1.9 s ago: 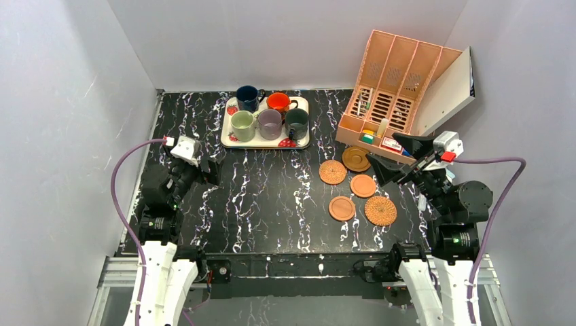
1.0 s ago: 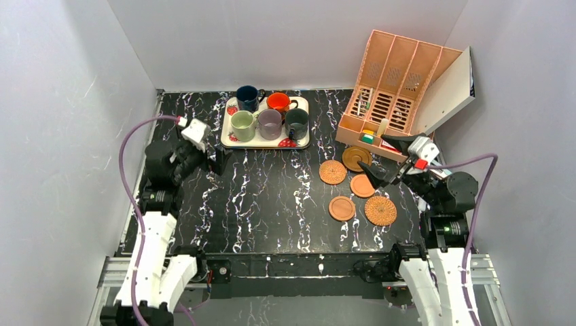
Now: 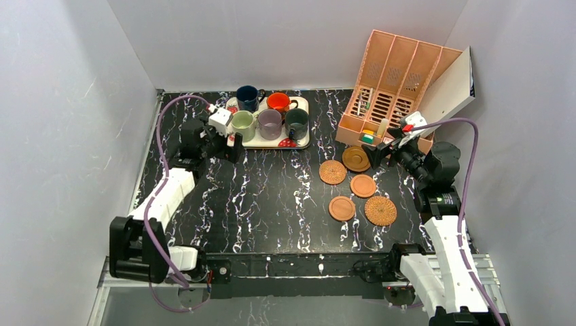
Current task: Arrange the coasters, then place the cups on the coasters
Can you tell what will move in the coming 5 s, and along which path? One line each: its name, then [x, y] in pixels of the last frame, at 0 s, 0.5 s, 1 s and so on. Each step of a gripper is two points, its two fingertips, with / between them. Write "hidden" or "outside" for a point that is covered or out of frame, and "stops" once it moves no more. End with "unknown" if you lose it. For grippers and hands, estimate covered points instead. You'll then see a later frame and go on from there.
small woven rattan coaster: [332, 172] [332, 172] [332, 172] [332, 172] [332, 172] [333, 172] [319, 177] [308, 186] stops
robot's left gripper: [221, 137]/[244, 147] [223, 147]/[245, 155] [216, 148]/[239, 153] [216, 151]/[239, 157] [217, 151]/[240, 156] [219, 150]/[242, 156] [220, 150]/[242, 156] [224, 151]/[246, 158] [256, 144]/[275, 161] [287, 162]/[298, 185] [291, 160]/[303, 182]
robot's right gripper: [363, 143]/[387, 129] [363, 143]/[387, 129] [361, 144]/[384, 130] [350, 151]/[370, 139] [321, 155]/[335, 145] [320, 175]/[333, 165] [310, 183]/[320, 172] [305, 180]/[314, 162] [333, 148]/[351, 134] [343, 140]/[364, 128] [346, 139]/[368, 128]

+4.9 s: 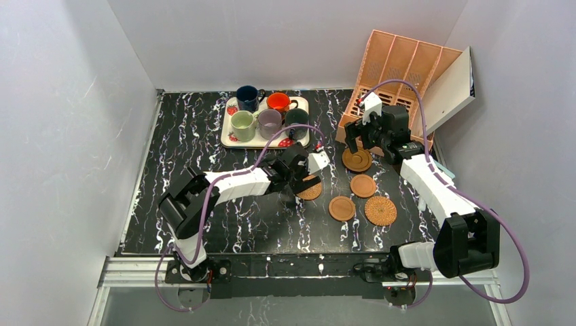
small woven rattan coaster: [308, 187] [284, 186] [260, 184] [236, 180] [215, 169] [206, 162] [205, 162] [203, 164] [200, 167] stops
robot's left gripper: [291, 159]/[303, 181] [291, 161]/[302, 183] [249, 158]/[264, 178] [208, 162]/[228, 176] [183, 156]/[207, 164] [172, 154]/[196, 159] [177, 145]/[203, 149] [179, 154]/[204, 158] [174, 161]/[199, 165] [176, 157]/[201, 161] [193, 162]/[217, 172]
robot's right gripper: [346, 139]/[368, 128] [347, 138]/[370, 127] [350, 135]/[373, 124] [353, 133]/[376, 123] [354, 132]/[377, 122] [352, 135]/[376, 124] [351, 138]/[373, 126] [350, 139]/[372, 127] [346, 144]/[366, 131] [339, 158]/[355, 143] [335, 171]/[349, 157]

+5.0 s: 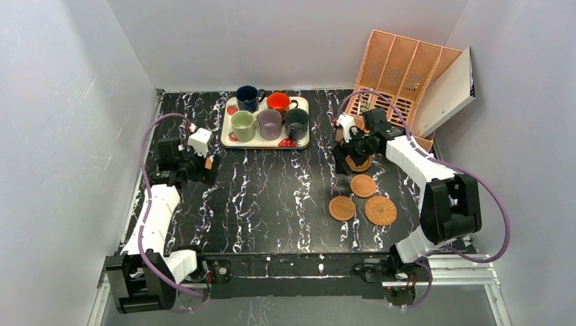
small woven rattan coaster: [198, 166] hidden hidden [198, 166] [198, 166] [198, 166] [197, 171] hidden [197, 177] stops
robot's left gripper: [194, 164]/[218, 173] [207, 173]/[229, 183] [206, 171]/[228, 179] [202, 171]/[225, 178] [203, 162]/[225, 167] [200, 165]/[222, 169] [198, 173]/[221, 178] [197, 184]/[219, 190] [197, 175]/[221, 183] [200, 172]/[224, 181] [201, 172]/[224, 182]
robot's right gripper: [335, 171]/[349, 157] [332, 184]/[344, 167] [334, 184]/[347, 168] [336, 184]/[349, 167] [337, 184]/[350, 167] [337, 184]/[350, 167] [337, 184]/[350, 167] [337, 184]/[350, 167] [338, 184]/[351, 166] [350, 187]/[365, 168] [342, 200]/[351, 179]

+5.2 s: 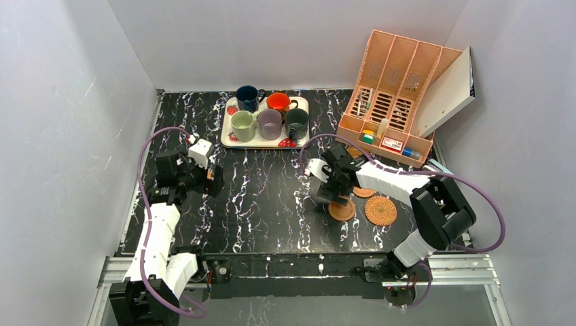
plain light wooden coaster: [341, 208] [315, 199] [296, 191] [296, 191] [296, 191] [296, 191] [296, 191] [295, 191] [286, 189] [267, 183] [257, 179]
robot's left gripper: [202, 173]/[225, 182] [201, 173]/[224, 182] [196, 170]/[219, 177] [198, 167]/[220, 172] [203, 168]/[225, 173] [243, 162]/[260, 180] [280, 166]/[291, 188] [283, 162]/[294, 185] [263, 162]/[276, 183] [242, 161]/[258, 180] [231, 159]/[249, 176]
robot's right gripper: [339, 200]/[347, 178] [300, 190]/[306, 168] [296, 162]/[308, 140] [311, 151]/[327, 130] [316, 146]/[334, 126] [325, 141]/[344, 123] [338, 129]/[360, 113] stops

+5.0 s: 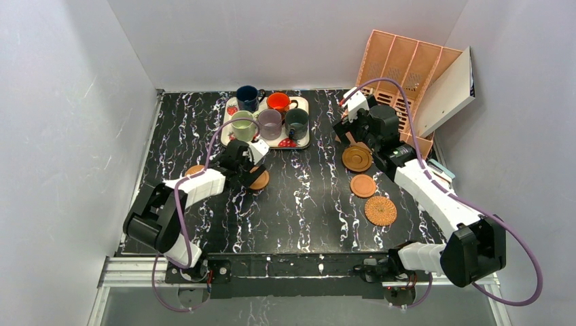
small woven rattan coaster: [197, 177] [197, 177] hidden hidden [197, 177] [195, 180] [190, 184] stops
plain light wooden coaster: [256, 178] [247, 180] [240, 182] stops
robot's left gripper: [230, 159]/[248, 176] [222, 163]/[240, 180] [217, 172]/[235, 189] [195, 160]/[218, 171] [179, 163]/[204, 170] [175, 164]/[200, 170] [168, 170]/[193, 176] [167, 173]/[192, 179] [166, 167]/[192, 173] [179, 169]/[204, 176] [191, 177]/[216, 186]
robot's right gripper: [340, 127]/[363, 111] [340, 127]/[363, 111] [339, 127]/[362, 111] [339, 127]/[362, 111] [339, 127]/[362, 111] [339, 127]/[362, 111] [340, 127]/[363, 111] [340, 127]/[362, 111] [340, 127]/[362, 111] [339, 144]/[358, 127] [341, 161]/[358, 144]

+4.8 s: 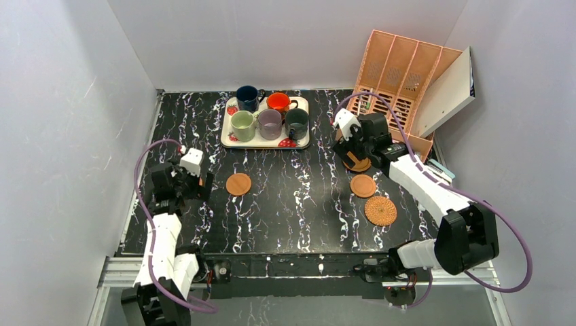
dark brown ringed coaster: [356, 159] [356, 159] [357, 159] [356, 160] [346, 166] [306, 184] [301, 186] [301, 186] [300, 186] [296, 186] [291, 185]
robot's right gripper: [344, 155]/[362, 137] [332, 169]/[349, 154] [334, 165]/[352, 154] [334, 170]/[351, 161] [325, 176]/[338, 166] [293, 203]/[300, 185] [299, 176]/[310, 154] [316, 178]/[328, 158] [320, 190]/[330, 170] [314, 189]/[324, 169] [309, 188]/[319, 168]

